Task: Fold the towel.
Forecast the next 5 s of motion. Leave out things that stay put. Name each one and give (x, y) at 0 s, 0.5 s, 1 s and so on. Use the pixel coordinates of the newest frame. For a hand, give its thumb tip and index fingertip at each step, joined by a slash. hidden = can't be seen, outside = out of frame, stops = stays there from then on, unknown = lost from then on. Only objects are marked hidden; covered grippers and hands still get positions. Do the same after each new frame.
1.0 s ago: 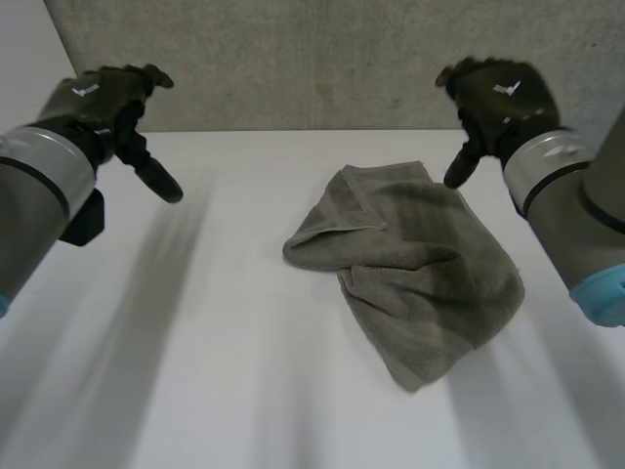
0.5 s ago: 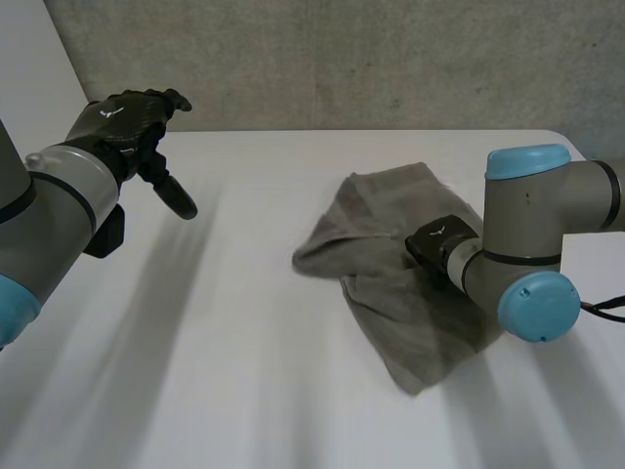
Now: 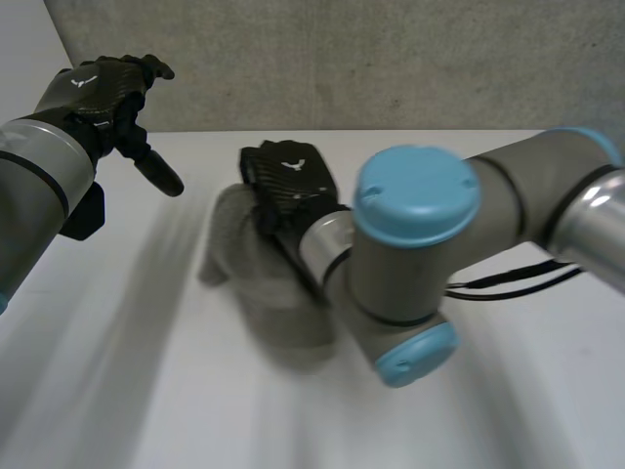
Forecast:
gray towel: (288, 266) (262, 287) (261, 285) (260, 276) (266, 257) (282, 228) (301, 189) (313, 175) (309, 210) (305, 244) (304, 247)
left robot hand: (177, 191)/(171, 75) (187, 235)/(181, 122) (224, 405)/(248, 292) (245, 396)/(263, 302) (208, 314)/(222, 240) (131, 180)/(149, 128) (124, 90)/(140, 52) (150, 91)/(163, 52) (160, 184)/(169, 127) (170, 277)/(175, 203) (184, 308)/(191, 231)
right robot hand: (264, 227)/(246, 181) (359, 244)/(332, 164) (380, 322)/(346, 250) (337, 312)/(316, 267) (367, 252)/(347, 231) (470, 145)/(440, 123) (491, 58)/(463, 41) (464, 66)/(440, 44) (447, 197)/(416, 148) (431, 327)/(393, 252) (443, 320)/(414, 250)

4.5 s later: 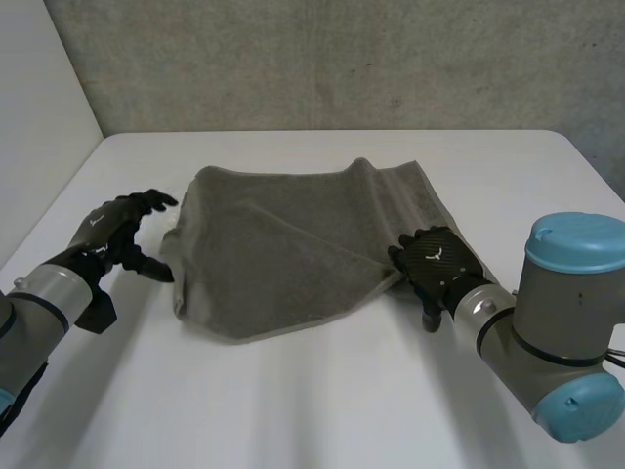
gray towel: (305, 244) (304, 247) (303, 249) (304, 250) (307, 253) (310, 255) (311, 255) (317, 248) (324, 238) (329, 238) (332, 245)
left robot hand: (170, 277)/(175, 203) (184, 308)/(191, 231) (197, 340)/(208, 258) (219, 343)/(230, 264) (225, 356)/(238, 278) (223, 364)/(236, 287) (226, 374)/(236, 292) (210, 344)/(220, 275) (190, 304)/(200, 253) (178, 284)/(187, 243) (172, 278)/(181, 241)
right robot hand: (431, 327)/(393, 252) (443, 320)/(414, 250) (456, 313)/(436, 247) (450, 303)/(430, 260) (476, 287)/(460, 258) (494, 279)/(480, 251) (494, 279)/(479, 252) (494, 284)/(478, 258) (496, 289)/(478, 263) (493, 303)/(475, 274) (488, 322)/(469, 288)

